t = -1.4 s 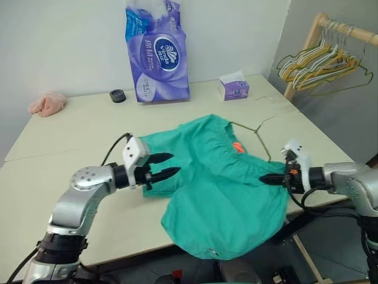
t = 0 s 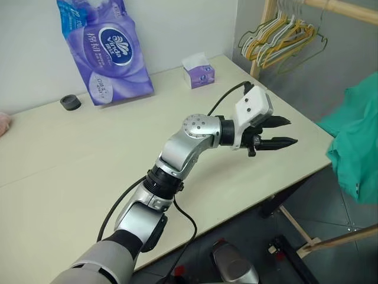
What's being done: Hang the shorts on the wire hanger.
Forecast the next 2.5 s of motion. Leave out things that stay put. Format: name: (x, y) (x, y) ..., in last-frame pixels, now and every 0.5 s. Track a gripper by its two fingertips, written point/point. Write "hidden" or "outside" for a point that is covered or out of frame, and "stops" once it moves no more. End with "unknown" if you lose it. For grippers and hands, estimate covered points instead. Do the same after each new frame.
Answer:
green shorts: (358, 135) (359, 144) (357, 142) (354, 139) (348, 140) (343, 145)
left gripper: (291, 122)/(298, 141) (299, 122)/(306, 141) (309, 120)/(314, 139) (310, 119)/(315, 139) (287, 118)/(292, 136) (253, 114)/(260, 129)

